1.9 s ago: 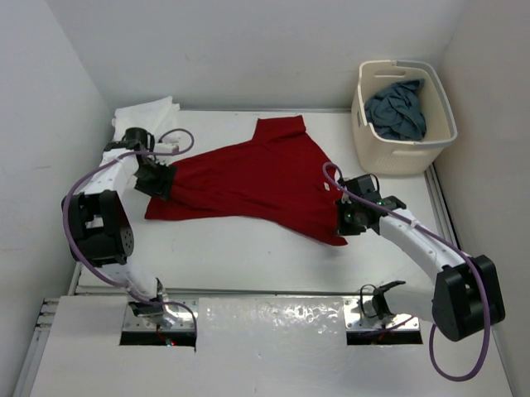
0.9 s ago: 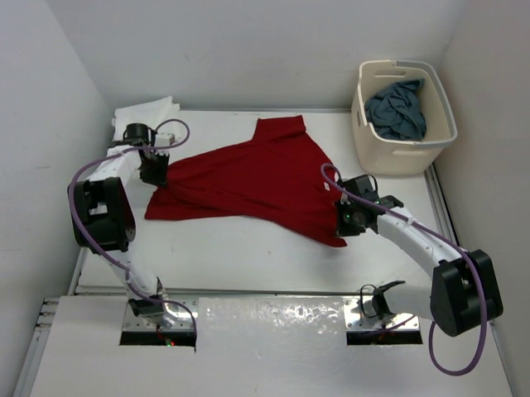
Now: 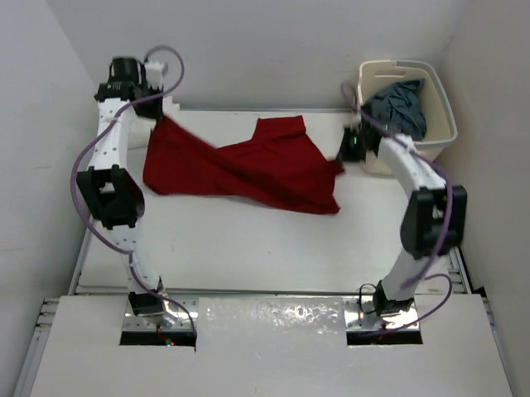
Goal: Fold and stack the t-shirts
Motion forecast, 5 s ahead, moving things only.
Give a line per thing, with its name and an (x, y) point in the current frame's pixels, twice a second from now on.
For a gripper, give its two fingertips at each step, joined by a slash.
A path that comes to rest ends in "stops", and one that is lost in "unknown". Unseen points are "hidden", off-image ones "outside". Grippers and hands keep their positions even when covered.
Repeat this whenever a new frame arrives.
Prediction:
red t-shirt: (245, 168) (258, 90) (258, 133) (258, 177) (258, 191) (258, 191) (259, 189) (261, 180) (259, 143) (253, 83) (281, 151)
robot's left gripper: (163, 116)/(165, 116) (150, 44)/(153, 45) (170, 200)/(172, 201) (142, 245)/(149, 249) (148, 228)/(159, 234) (164, 222)/(167, 236) (164, 242)/(164, 244) (163, 205)/(164, 207) (163, 158)/(164, 159) (138, 37)/(140, 39) (160, 165)/(160, 166)
robot's right gripper: (336, 161)/(337, 161) (388, 81)/(389, 81) (349, 231)/(350, 231) (344, 243)/(344, 243) (343, 242)/(343, 242) (341, 245)/(342, 245) (341, 246)/(342, 246) (342, 194)/(342, 195) (342, 189)/(343, 189) (401, 66)/(402, 67) (361, 218)/(362, 218)

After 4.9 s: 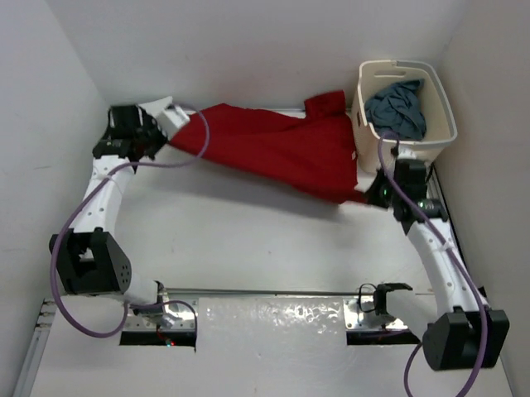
red t-shirt: (283, 147) (273, 166) (264, 183) (264, 176) (264, 175) (264, 175) (263, 175) (263, 174) (261, 186) (255, 200) (251, 205)
robot's left gripper: (158, 140)/(159, 141) (156, 221)/(156, 222) (160, 201)/(161, 202) (164, 189)/(165, 189) (153, 175)/(171, 188) (151, 194)/(167, 198) (157, 206)/(175, 209) (168, 206)/(171, 206) (158, 216)/(161, 217) (148, 242)/(152, 243) (124, 206)/(151, 217)
robot's right gripper: (365, 192)/(366, 192) (354, 258)/(354, 258) (350, 210)/(351, 210) (347, 191)/(348, 191) (335, 176)/(355, 180) (348, 201)/(357, 201) (336, 228)/(347, 228) (341, 225)/(349, 225) (353, 232)/(353, 232) (358, 253)/(368, 254) (361, 234)/(371, 235)

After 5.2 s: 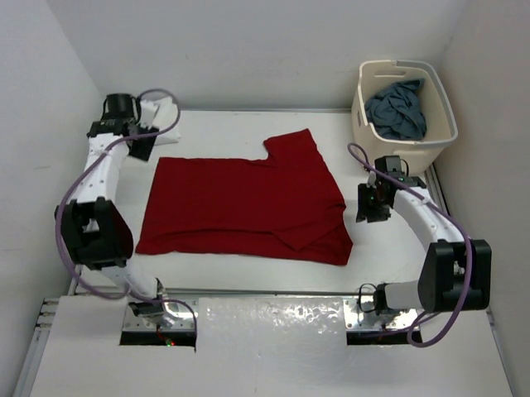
robot's left gripper: (129, 150)/(148, 157) (286, 205)/(285, 218) (303, 232)/(300, 244) (298, 250)/(295, 256) (299, 247)/(298, 249) (298, 246)/(295, 254) (298, 245)/(295, 253) (301, 238)/(297, 247) (295, 243)/(291, 251) (296, 243)/(295, 246) (293, 236)/(293, 237)
robot's right gripper: (358, 220)/(367, 220) (343, 210)/(351, 211) (336, 210)/(342, 212) (341, 219)/(347, 220) (339, 220)/(340, 221) (342, 220)/(342, 220) (341, 220)/(342, 220) (342, 218)/(342, 218) (342, 218)/(343, 218) (344, 218)/(345, 218) (343, 211)/(343, 211)

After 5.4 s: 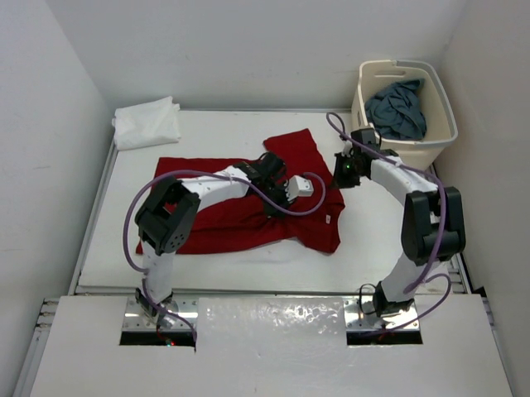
robot's left gripper: (285, 218)/(285, 219) (287, 216)/(288, 219) (297, 218)/(297, 232) (298, 214)/(298, 223) (302, 213)/(302, 218) (300, 214)/(300, 215) (279, 192)/(280, 193) (269, 187)/(274, 191) (232, 157)/(244, 166) (137, 236)/(157, 240) (139, 238)/(158, 243)
robot's right gripper: (332, 187)/(332, 187) (326, 180)/(326, 180) (322, 181)/(323, 182) (322, 184)/(323, 185) (323, 186)/(323, 186) (323, 186)/(323, 186) (322, 177)/(323, 177) (317, 169)/(333, 172) (342, 195)/(351, 196) (333, 237)/(348, 240) (340, 248)/(340, 248)

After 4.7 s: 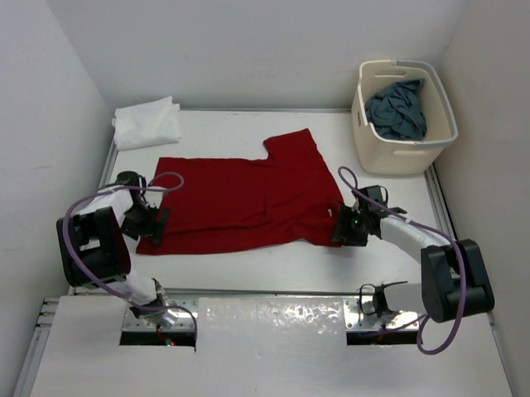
red t-shirt: (247, 200) (251, 205) (261, 213) stops
robot's left gripper: (139, 239)/(160, 244) (139, 238)/(158, 243) (136, 227)/(155, 234) (154, 209)/(162, 218) (159, 215)/(169, 222) (165, 222)/(166, 223) (160, 219)/(167, 222) (146, 162)/(157, 164) (160, 171)/(175, 168) (164, 162)/(179, 161) (175, 161)/(181, 160)
robot's right gripper: (331, 239)/(343, 243) (347, 259)/(348, 259) (352, 266)/(367, 270) (353, 243)/(372, 247) (342, 226)/(358, 229) (338, 232)/(354, 236) (339, 230)/(357, 233) (308, 148)/(329, 146) (306, 139)/(324, 141) (309, 138)/(326, 140) (316, 139)/(317, 139)

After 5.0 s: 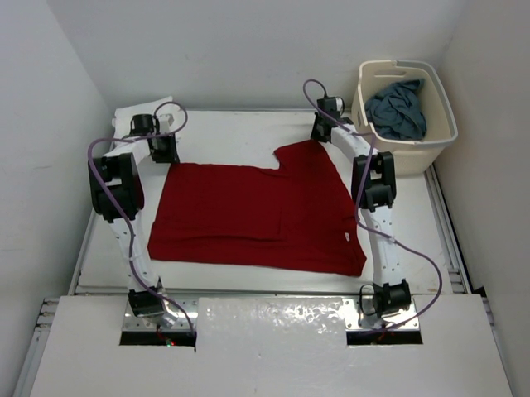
red t-shirt: (261, 213) (260, 215) (257, 221) (256, 227) (256, 231) stops
robot's left gripper: (176, 161)/(181, 161) (181, 162)/(182, 162) (176, 160)/(177, 161) (169, 186)/(170, 187) (165, 189)/(166, 190) (163, 205)/(166, 209) (148, 188)/(159, 199) (149, 190)/(162, 198) (149, 190)/(162, 198) (148, 189)/(162, 197) (162, 173)/(173, 182)
robot's right gripper: (316, 139)/(316, 139) (313, 151)/(314, 151) (328, 167)/(329, 168) (348, 222)/(348, 222) (351, 232)/(351, 232) (346, 245)/(353, 246) (313, 210)/(330, 207) (298, 213)/(309, 211) (303, 222)/(303, 222) (292, 246)/(295, 245) (290, 233)/(298, 230)

